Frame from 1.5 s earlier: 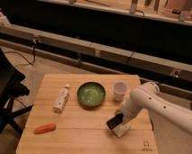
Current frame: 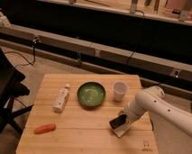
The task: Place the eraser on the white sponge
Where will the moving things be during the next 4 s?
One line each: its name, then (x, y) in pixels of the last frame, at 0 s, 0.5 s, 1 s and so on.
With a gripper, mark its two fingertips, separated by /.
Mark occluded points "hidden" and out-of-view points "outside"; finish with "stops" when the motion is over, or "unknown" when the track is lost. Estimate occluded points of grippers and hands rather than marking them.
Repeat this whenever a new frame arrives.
robot's right gripper: (122, 119)/(121, 118) (122, 120)/(122, 118) (123, 120)/(122, 119) (123, 121)/(121, 117) (124, 122)/(121, 117) (124, 122)/(121, 117) (125, 125)/(119, 114) (125, 125)/(119, 114) (128, 128)/(118, 110)

